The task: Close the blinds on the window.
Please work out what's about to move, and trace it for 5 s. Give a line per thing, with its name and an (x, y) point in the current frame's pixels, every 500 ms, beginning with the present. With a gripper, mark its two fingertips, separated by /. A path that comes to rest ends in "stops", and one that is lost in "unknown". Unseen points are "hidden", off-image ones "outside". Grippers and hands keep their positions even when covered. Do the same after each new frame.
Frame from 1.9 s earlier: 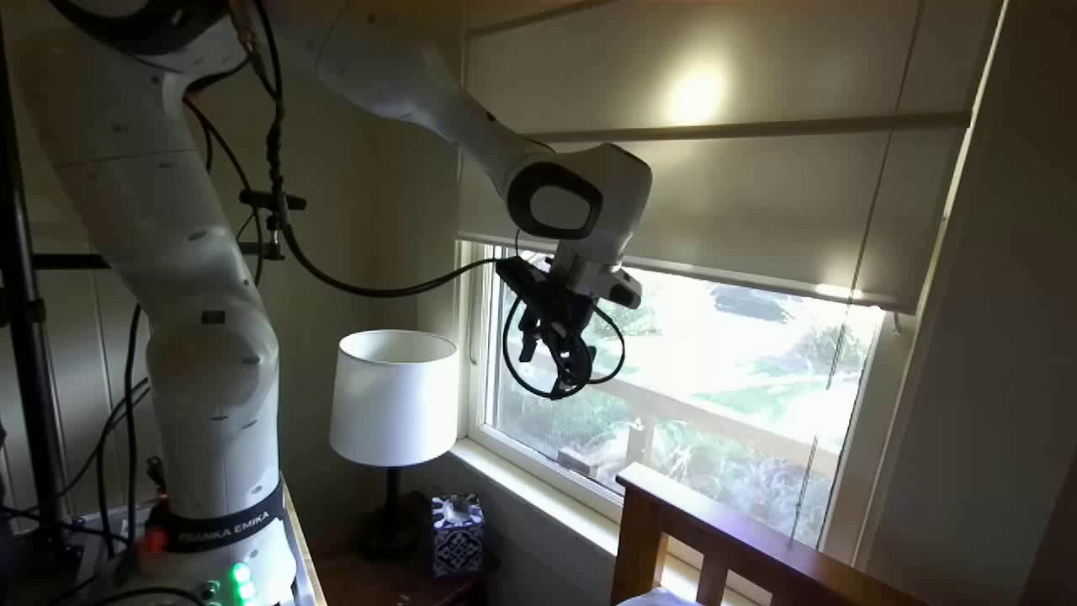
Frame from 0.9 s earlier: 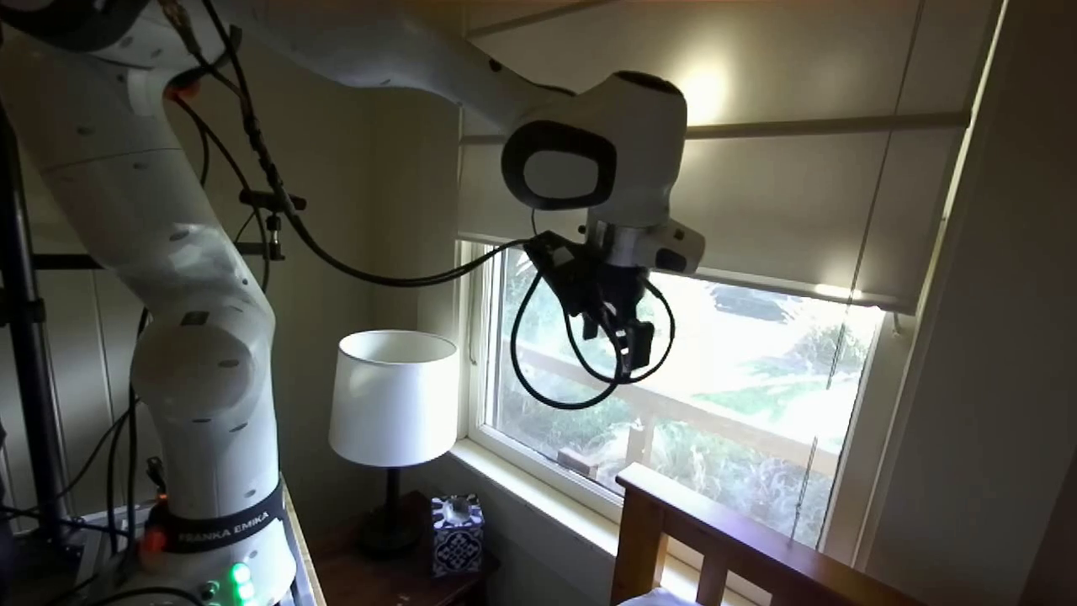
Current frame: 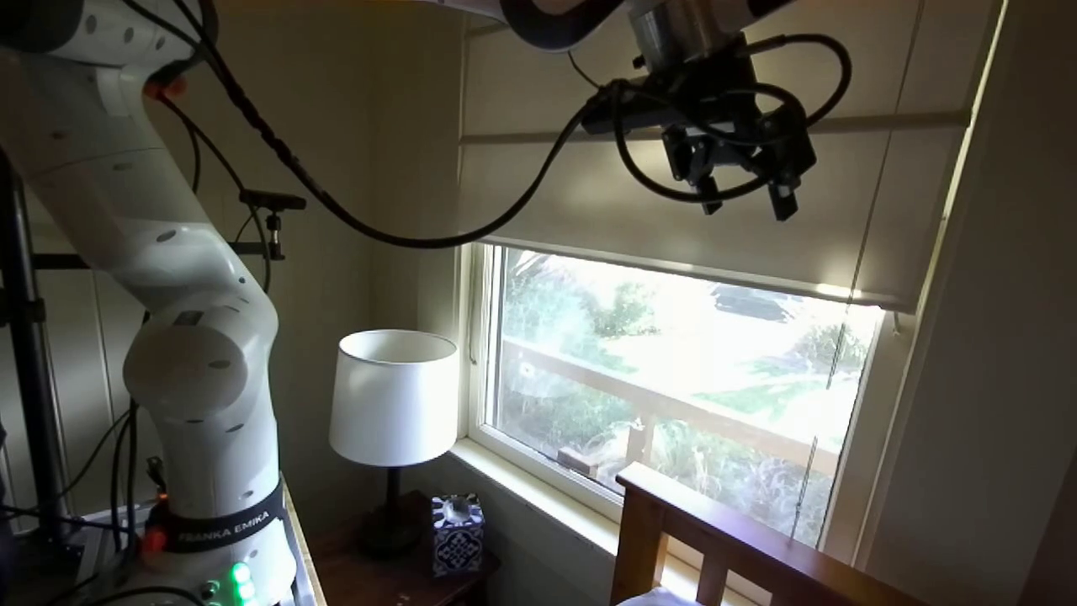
gripper: (788, 217)/(719, 212) (790, 220)/(721, 215) (862, 151)/(772, 160) (916, 83)/(822, 108) (943, 82)/(848, 106) (922, 77)/(833, 94) (927, 120)/(839, 129) (927, 169)/(841, 172) (918, 178)/(834, 180) (906, 185)/(825, 184) (894, 206)/(825, 201)

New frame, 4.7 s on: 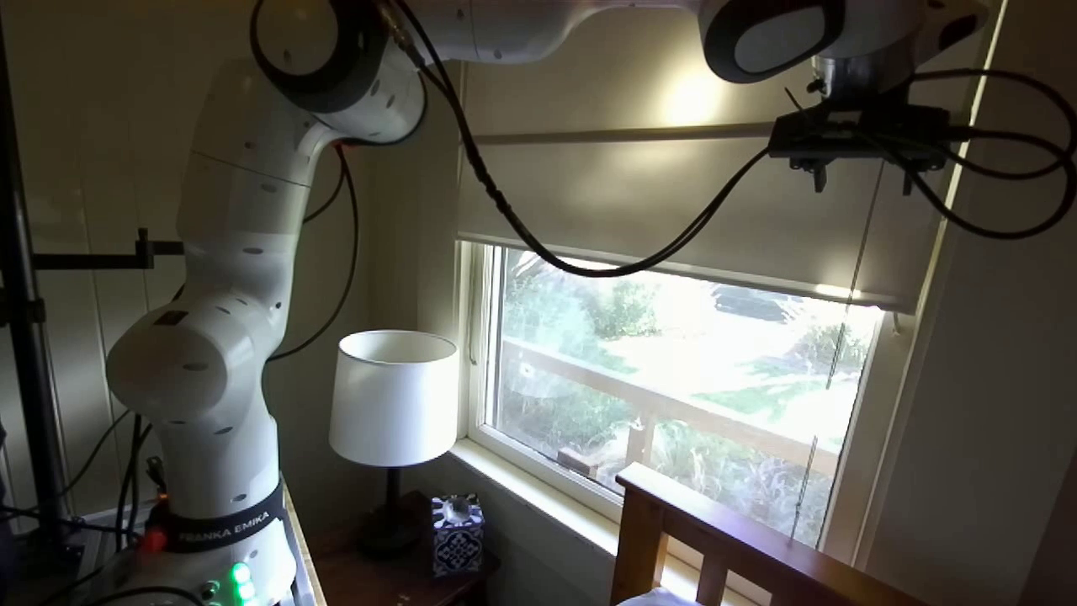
blind pull cord: (857, 273) (855, 273) (854, 273) (839, 272) (767, 267) (695, 261) (645, 259) (640, 259) (619, 252) (625, 249) (648, 246)
gripper: (906, 192)/(825, 190) (889, 209)/(825, 204) (870, 213)/(848, 211) (876, 217)/(874, 216) (810, 139)/(809, 139) (694, 141)/(693, 142) (672, 160)/(670, 160) (650, 159)/(650, 159) (632, 145)/(631, 145) (641, 150)/(640, 150) (664, 126)/(663, 127)

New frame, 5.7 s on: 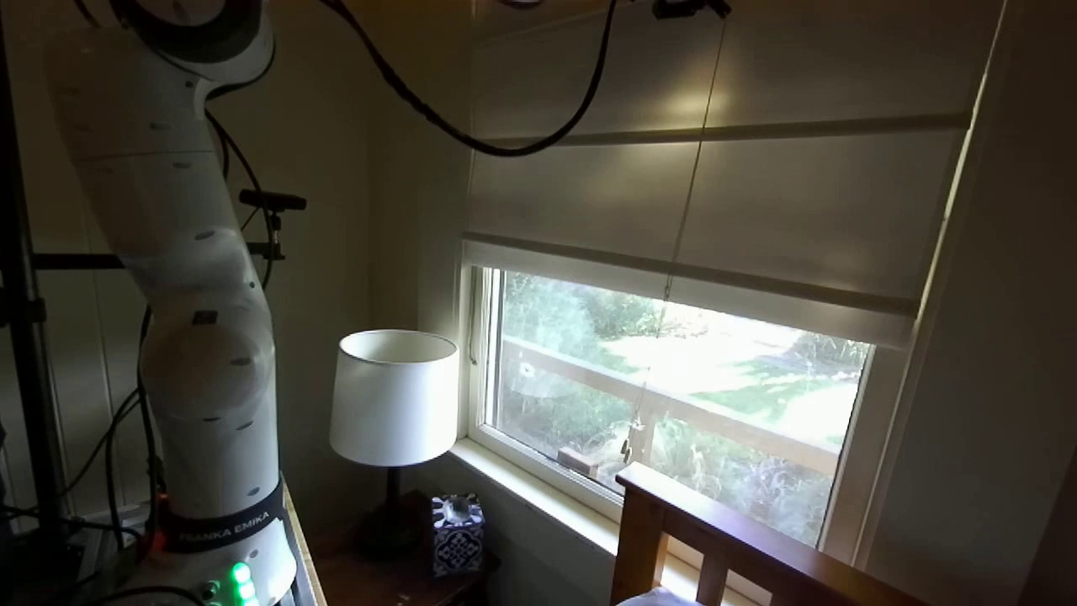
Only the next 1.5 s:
beige window blind: (719, 155) (715, 174) (713, 192) (710, 209)
blind pull cord: (682, 232) (716, 232) (799, 179) (885, 122)
gripper: (729, 8)/(728, 9) outside outside outside

